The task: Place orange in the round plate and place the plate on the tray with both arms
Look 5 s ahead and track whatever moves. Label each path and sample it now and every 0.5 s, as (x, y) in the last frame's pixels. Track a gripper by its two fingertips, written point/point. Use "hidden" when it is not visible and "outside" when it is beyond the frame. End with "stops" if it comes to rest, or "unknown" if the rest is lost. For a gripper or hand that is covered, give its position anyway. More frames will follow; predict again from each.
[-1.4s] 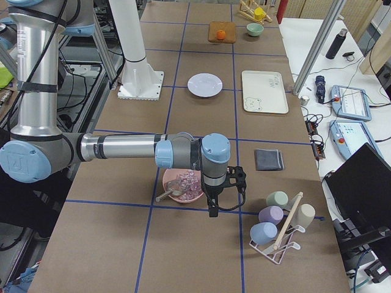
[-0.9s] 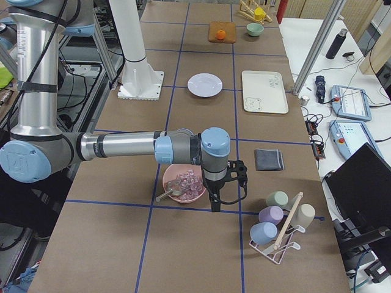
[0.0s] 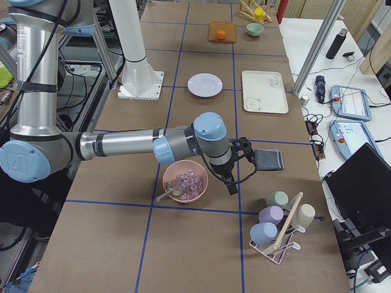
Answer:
orange: (221, 35) (221, 35) (221, 35) (221, 35) (221, 35) (221, 35) (225, 40) (230, 45) hidden hidden hidden
robot's left gripper: outside outside/(232, 2) (228, 17)/(225, 22) (224, 28)/(220, 33) (221, 33)/(218, 38) (221, 36)/(218, 40) (227, 38)/(224, 41) (227, 49)/(226, 53) (213, 65)/(213, 70) (205, 78)/(205, 84) (204, 82)/(204, 88)
robot's right gripper: (225, 172)/(233, 192) (235, 149)/(239, 168) (235, 139)/(236, 157) (235, 138)/(235, 155) (234, 139)/(235, 156) (234, 139)/(235, 156) (234, 137)/(235, 154) (234, 123)/(238, 140) (231, 109)/(236, 124) (228, 104)/(231, 118) (226, 102)/(229, 115)

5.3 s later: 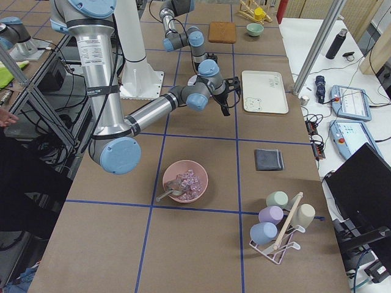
robot's left gripper: (204, 82)/(204, 89) (206, 79)/(205, 87) (226, 55)/(223, 63) (248, 19)/(244, 27) outside/(241, 3) outside outside stops
robot's right gripper: (225, 101)/(228, 115) (223, 99)/(225, 113) (218, 96)/(217, 110) (215, 95)/(210, 108) (213, 90)/(207, 104) (211, 87)/(204, 100) (200, 86)/(193, 97) (198, 83)/(190, 93) (197, 88)/(191, 96) (198, 90)/(193, 96) (199, 92)/(196, 96)

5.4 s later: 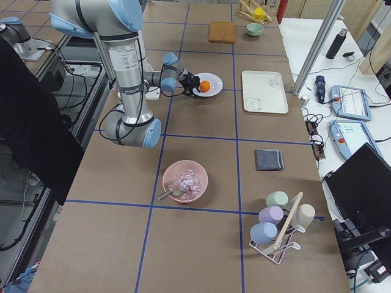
orange: (204, 87) (206, 85) (207, 83) (210, 81) (215, 79) (218, 77) (220, 74) (225, 71) (245, 71) (259, 77) (274, 82)
round white plate: (205, 85) (207, 84) (209, 83) (210, 82) (211, 81) (214, 78) (216, 75) (221, 72) (239, 71) (254, 77) (269, 82)
robot's right gripper: (199, 93)/(196, 97) (199, 92)/(196, 96) (201, 87)/(199, 90) (204, 83)/(203, 84) (205, 82)/(205, 82) (206, 80)/(205, 81) (206, 74)/(206, 75) (214, 71)/(213, 72) (233, 70)/(232, 71) (255, 72)/(254, 73) (262, 79)/(262, 79)

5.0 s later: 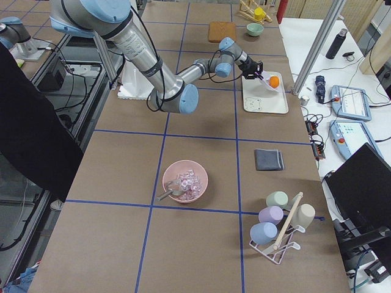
orange: (274, 82) (275, 82) (271, 84) (267, 85) (263, 87) hidden (263, 87) stops
robot's right gripper: (262, 79)/(262, 79) (265, 77)/(261, 81) (261, 70)/(251, 82) (254, 78)/(247, 89) (260, 100)/(259, 112) (255, 142)/(259, 158) (227, 184)/(230, 205) (214, 193)/(217, 215) (207, 198)/(210, 220) (207, 193)/(210, 215) (207, 190)/(210, 212)

